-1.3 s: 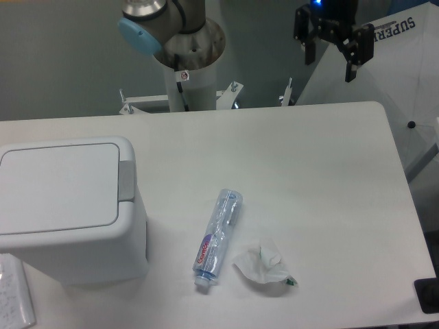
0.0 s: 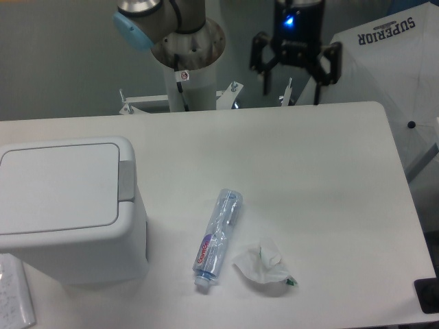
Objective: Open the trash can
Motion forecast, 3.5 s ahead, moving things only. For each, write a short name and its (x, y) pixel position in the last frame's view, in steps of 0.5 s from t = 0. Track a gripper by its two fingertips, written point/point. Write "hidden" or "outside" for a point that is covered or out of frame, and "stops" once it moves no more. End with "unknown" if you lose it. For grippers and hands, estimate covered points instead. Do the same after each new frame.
gripper: (316, 99)/(269, 90) (261, 132)/(212, 126) (213, 158)/(160, 156) (197, 171)/(145, 168) (188, 183)/(136, 179) (187, 186)/(136, 183) stops

